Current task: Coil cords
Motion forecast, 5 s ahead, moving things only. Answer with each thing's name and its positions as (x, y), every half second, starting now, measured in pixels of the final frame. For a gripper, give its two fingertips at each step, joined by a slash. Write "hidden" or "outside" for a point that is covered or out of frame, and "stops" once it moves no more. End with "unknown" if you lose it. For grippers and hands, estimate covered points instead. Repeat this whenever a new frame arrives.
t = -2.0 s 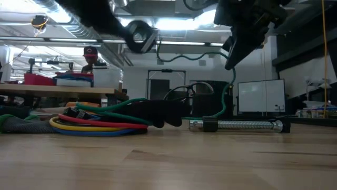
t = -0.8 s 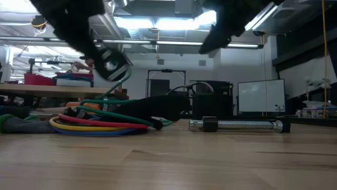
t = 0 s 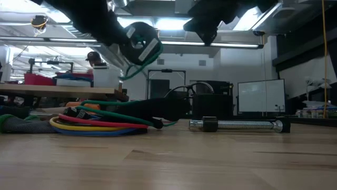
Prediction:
black wire spool with white labels: (140, 44) (158, 47) (176, 56) (181, 47) (179, 53) (177, 56) (173, 52) (176, 27) (182, 2) hidden hidden
green cord: (126, 92) (138, 93) (150, 97) (154, 95) (157, 97) (158, 98) (156, 97) (147, 90) (164, 86) (204, 89) (205, 90)
robot's left gripper: (129, 43)/(129, 43) (146, 45)/(146, 45) (164, 54)/(164, 54) (169, 47)/(169, 47) (172, 43)/(172, 43) (174, 40)/(174, 40) (174, 43)/(174, 42) outside (168, 8)/(168, 7) (205, 15)/(206, 15) (210, 20)/(213, 19)
robot's right gripper: (190, 17)/(185, 30) (180, 24)/(177, 37) (178, 26)/(175, 39) (184, 36)/(182, 49) (185, 49)/(182, 62) (186, 58)/(185, 60) (183, 59)/(183, 60) (178, 41)/(178, 41) outside outside outside

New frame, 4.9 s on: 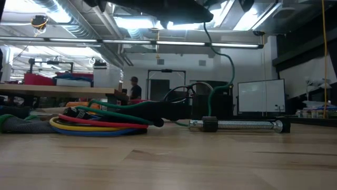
black wire spool with white labels: hidden hidden hidden hidden hidden hidden hidden hidden hidden (230, 14) (223, 50)
green cord: (205, 90) (204, 89) (203, 89) (203, 85) (202, 83) (200, 83) (197, 85) (195, 88) (189, 91) (185, 91) (185, 93)
robot's left gripper: (211, 19)/(213, 18) (207, 26)/(212, 22) (205, 25)/(211, 20) (204, 27)/(210, 22) (204, 27)/(210, 22) (211, 33)/(217, 28) (212, 28)/(217, 24) (211, 33)/(211, 33) (202, 50)/(202, 50) (192, 47)/(192, 47) (188, 53)/(188, 53)
robot's right gripper: outside outside outside outside outside outside outside outside outside (238, 14)/(238, 14) (230, 56)/(230, 56)

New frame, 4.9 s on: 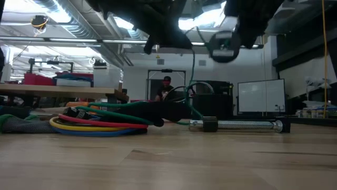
black wire spool with white labels: (224, 46) (215, 63) (199, 60) (181, 32) (194, 19) (202, 7) (201, 1) hidden hidden hidden hidden
green cord: (185, 92) (184, 93) (183, 94) (181, 92) (176, 91) (174, 90) (177, 89) (187, 89) (191, 90) (190, 90) (185, 91)
robot's left gripper: (191, 47)/(191, 47) (184, 62)/(184, 62) (198, 41)/(198, 41) (199, 38)/(199, 38) (187, 48)/(187, 48) (187, 49)/(187, 49) (185, 53)/(187, 52) (189, 58)/(191, 57) (199, 60)/(203, 59) (199, 62)/(201, 61) (193, 71)/(194, 71)
robot's right gripper: (231, 49)/(231, 49) (225, 65)/(225, 65) (207, 66)/(207, 66) (180, 33)/(180, 33) (191, 7)/(191, 7) (209, 9)/(209, 9) outside outside outside outside outside

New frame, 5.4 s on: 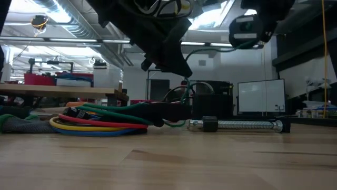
black wire spool with white labels: (246, 32) (232, 50) (218, 68) (201, 60) (182, 34) (189, 24) (198, 21) (203, 9) (212, 6) (220, 18) (224, 30)
green cord: (184, 93) (182, 93) (180, 92) (176, 92) (172, 92) (168, 89) (166, 87) (161, 81) (159, 78) (168, 79) (206, 84)
robot's left gripper: (190, 75)/(190, 75) (190, 77)/(190, 77) (205, 56)/(205, 56) (212, 44)/(212, 44) (192, 65)/(192, 65) (186, 63)/(187, 63) (185, 63)/(188, 63) (186, 62)/(189, 62) (180, 67)/(184, 66) (178, 68)/(183, 67) (191, 63)/(196, 60)
robot's right gripper: (252, 35)/(252, 35) (257, 61)/(257, 61) (234, 76)/(234, 76) (203, 67)/(203, 67) (187, 41)/(187, 41) (195, 26)/(195, 26) (205, 29)/(205, 29) (213, 7)/(212, 8) (220, 8)/(220, 8) (227, 26)/(227, 26) (230, 33)/(230, 33)

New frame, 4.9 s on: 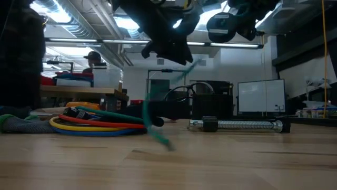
black wire spool with white labels: (222, 27) (223, 29) (215, 15) (211, 4) (210, 1) (210, 1) (210, 1) hidden hidden (250, 45) (250, 58)
green cord: (178, 79) (259, 93) (254, 88) (246, 81) (240, 77) (241, 77) (239, 77) (229, 83) (219, 89) (213, 91) (211, 87)
robot's left gripper: (187, 63)/(192, 61) (202, 57)/(206, 52) (220, 51)/(225, 46) (224, 43)/(229, 38) (221, 46)/(226, 41) (219, 48)/(224, 44) (223, 52)/(228, 48) (224, 61)/(225, 60) (196, 93)/(196, 93) (191, 91)/(191, 91) (188, 75)/(188, 75)
robot's right gripper: (228, 30)/(228, 31) (231, 37)/(231, 37) (217, 15)/(217, 15) (213, 6)/(213, 7) outside outside outside outside (243, 28)/(243, 28) (262, 50)/(262, 50) (262, 56)/(262, 56)

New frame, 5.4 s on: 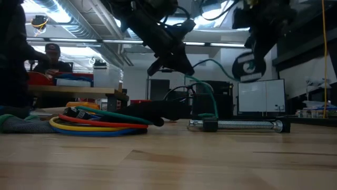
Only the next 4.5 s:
black wire spool with white labels: (249, 68) (242, 92) (231, 95) (214, 88) (200, 81) (180, 61) (162, 36) (160, 32) (160, 30) (162, 20)
green cord: (210, 84) (210, 87) (213, 86) (222, 81) (224, 79) (214, 79) (200, 80) (204, 68) (199, 69) (186, 76)
robot's left gripper: (192, 73)/(192, 73) (193, 73)/(193, 73) (199, 65)/(199, 65) (209, 53)/(209, 53) (212, 47)/(212, 47) (203, 56)/(203, 56) (179, 49)/(179, 49) (182, 35)/(182, 35) (182, 37)/(182, 37) (176, 39)/(176, 39)
robot's right gripper: (253, 66)/(253, 66) (249, 90)/(249, 90) (237, 92)/(237, 92) (220, 85)/(220, 85) (210, 81)/(210, 81) (191, 65)/(191, 65) (173, 40)/(173, 41) (171, 35)/(171, 35) (171, 33)/(171, 33) (171, 27)/(171, 28)

